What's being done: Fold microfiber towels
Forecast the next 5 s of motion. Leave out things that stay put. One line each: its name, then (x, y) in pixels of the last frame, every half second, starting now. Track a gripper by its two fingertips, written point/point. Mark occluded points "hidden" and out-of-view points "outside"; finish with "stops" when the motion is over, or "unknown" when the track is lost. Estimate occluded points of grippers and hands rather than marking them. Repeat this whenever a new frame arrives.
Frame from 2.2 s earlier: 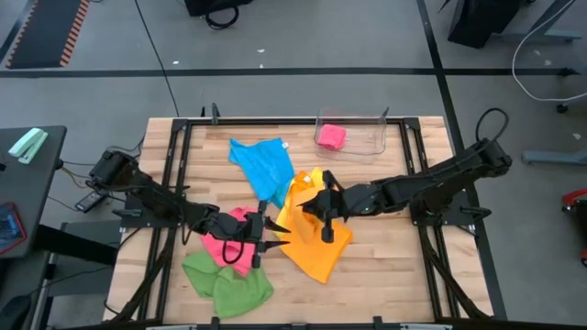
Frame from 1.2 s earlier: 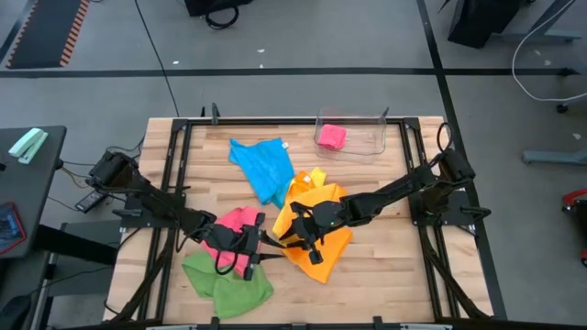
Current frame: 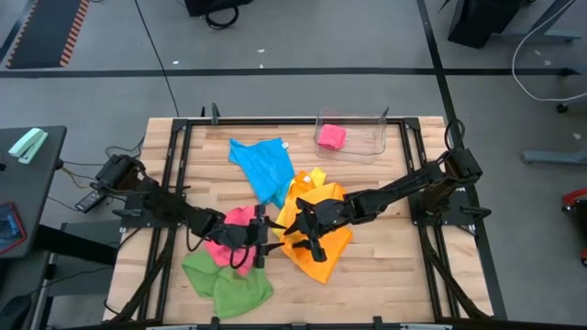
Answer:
orange microfiber towel: (312, 219) (311, 221) (310, 223) (309, 224) (308, 225) (305, 230) (303, 236) stops
robot's left gripper: (287, 230)/(287, 244) (288, 234)/(287, 248) (292, 240)/(289, 255) (292, 246)/(289, 260) (292, 241)/(292, 250) (289, 247)/(289, 249) (276, 268)/(275, 271) (267, 279)/(266, 283) (272, 266)/(272, 274) (284, 266)/(284, 280) (280, 259)/(280, 270)
robot's right gripper: (288, 248)/(284, 235) (287, 251)/(282, 238) (285, 258)/(279, 245) (287, 256)/(281, 243) (287, 244)/(285, 229) (303, 244)/(301, 230) (314, 270)/(311, 256) (306, 278)/(302, 265) (310, 270)/(307, 257) (315, 272)/(311, 259) (315, 271)/(312, 259)

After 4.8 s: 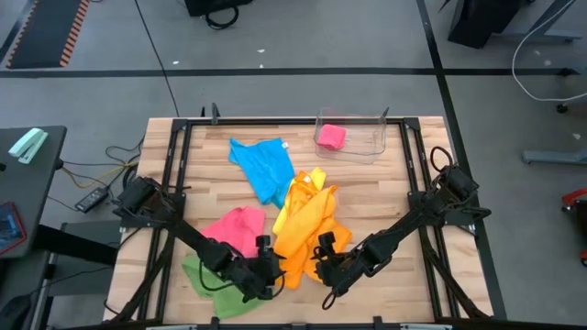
orange microfiber towel: (301, 239) (299, 239) (299, 241) (299, 243) (299, 245) (299, 245) (299, 245) (299, 246) (300, 252) (302, 258) (301, 269)
robot's left gripper: (286, 259)/(286, 272) (271, 256)/(272, 262) (261, 278)/(261, 280) (275, 283)/(273, 291) (276, 277)/(275, 289) (279, 287)/(279, 289) (279, 288)/(279, 289) (288, 275)/(288, 276) (288, 271)/(288, 273) (288, 273)/(287, 276) (276, 315)/(275, 317)
robot's right gripper: (315, 271)/(312, 259) (313, 273)/(310, 260) (306, 289)/(301, 276) (305, 287)/(301, 274) (305, 287)/(301, 274) (303, 292)/(298, 280) (301, 294)/(296, 281) (297, 281)/(295, 269) (301, 293)/(298, 280) (299, 275)/(299, 274) (301, 294)/(301, 294)

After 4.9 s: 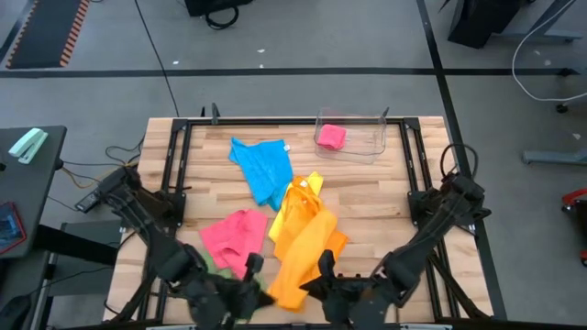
orange microfiber towel: (303, 262) (297, 298) (290, 280) (289, 247) (290, 254) (294, 256) (295, 256) (295, 256) (296, 256) (301, 262) (312, 274)
robot's left gripper: (278, 306)/(277, 307) (273, 299)/(273, 300) (268, 232)/(268, 233) (269, 213)/(269, 214) (281, 245)/(281, 246) (273, 257)/(272, 263) (266, 247)/(264, 257) (262, 242)/(260, 249) (265, 245)/(264, 248) (267, 268)/(266, 268) (270, 292)/(270, 293)
robot's right gripper: (300, 289)/(300, 288) (308, 291)/(308, 290) (298, 223)/(297, 223) (303, 199)/(303, 198) (319, 236)/(318, 236) (321, 258)/(320, 258) (318, 258)/(317, 257) (316, 258)/(316, 258) (316, 257)/(315, 256) (323, 270)/(323, 270) (361, 300)/(360, 299)

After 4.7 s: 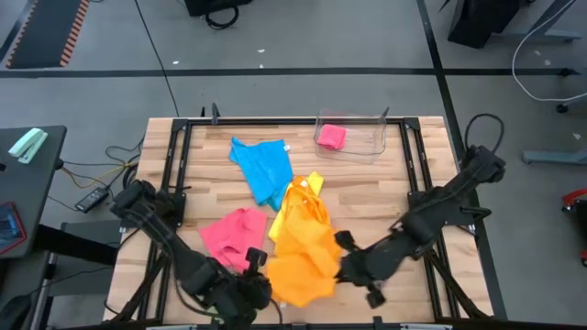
orange microfiber towel: (304, 266) (318, 280) (322, 278) (320, 263) (318, 249) stops
robot's left gripper: (270, 286)/(269, 288) (271, 279)/(271, 279) (262, 247)/(262, 248) (265, 221)/(265, 222) (273, 232)/(273, 233) (277, 251)/(276, 252) (284, 247)/(282, 254) (286, 244)/(284, 251) (289, 245)/(287, 252) (289, 241)/(289, 249) (286, 243)/(286, 246)
robot's right gripper: (335, 285)/(334, 284) (368, 298)/(367, 298) (343, 217)/(343, 216) (338, 187)/(338, 187) (342, 199)/(342, 199) (344, 215)/(344, 215) (342, 219)/(342, 218) stops

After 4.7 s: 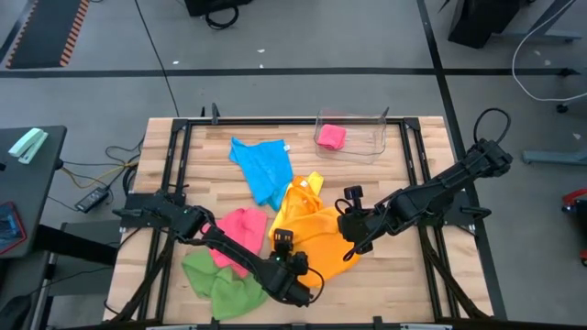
robot's left gripper: (288, 240)/(287, 247) (284, 246)/(284, 246) (283, 261)/(283, 262) (288, 277)/(288, 278) (286, 278)/(286, 279) (290, 279)/(290, 281) (291, 278)/(289, 287) (287, 285)/(284, 296) (290, 284)/(285, 293) (289, 287)/(288, 287) (295, 274)/(295, 274)
robot's right gripper: (339, 220)/(339, 219) (339, 220)/(339, 220) (342, 237)/(341, 236) (350, 257)/(350, 256) (357, 254)/(356, 253) (359, 261)/(357, 254) (368, 268)/(366, 257) (368, 271)/(366, 260) (361, 273)/(357, 262) (352, 277)/(348, 265) (342, 285)/(337, 274)

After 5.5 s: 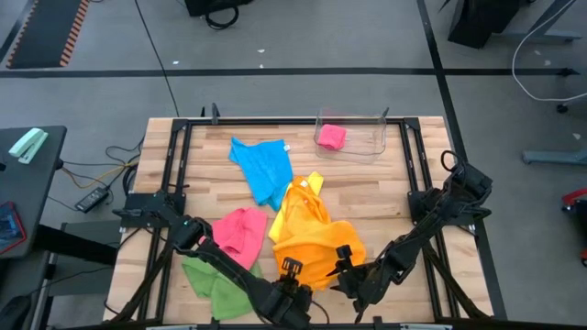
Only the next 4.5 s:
robot's left gripper: (294, 283)/(294, 284) (291, 283)/(287, 289) (290, 277)/(281, 282) (290, 273)/(282, 276) (293, 275)/(289, 278) (290, 283)/(290, 283) (291, 292)/(290, 293) stops
robot's right gripper: (330, 288)/(327, 276) (329, 288)/(326, 276) (329, 288)/(325, 276) (329, 288)/(325, 276) (329, 288)/(325, 276) (328, 287)/(325, 276) (328, 288)/(325, 276) (333, 288)/(329, 277) (348, 279)/(345, 268) (347, 256)/(346, 247)

